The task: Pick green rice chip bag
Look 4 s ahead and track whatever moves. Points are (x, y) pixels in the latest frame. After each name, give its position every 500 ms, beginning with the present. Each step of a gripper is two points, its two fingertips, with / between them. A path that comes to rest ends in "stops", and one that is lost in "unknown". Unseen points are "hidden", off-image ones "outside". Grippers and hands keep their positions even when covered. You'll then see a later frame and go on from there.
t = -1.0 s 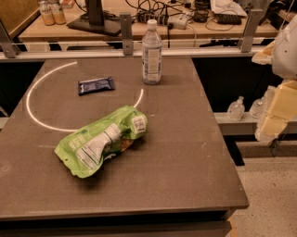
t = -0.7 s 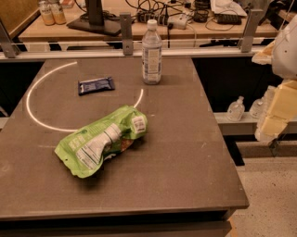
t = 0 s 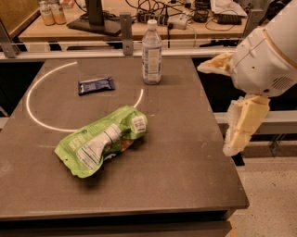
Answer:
green rice chip bag: (100, 141) (100, 141) (100, 141) (100, 141) (100, 141) (100, 141) (95, 143) (90, 144) (87, 142)
robot gripper: (198, 69)/(226, 154) (157, 77)/(196, 164) (137, 81)/(180, 170) (120, 82)/(161, 167) (109, 89)/(150, 163) (105, 102)/(142, 162) (100, 116)/(126, 158) (95, 123)/(113, 153) (94, 122)/(108, 149)

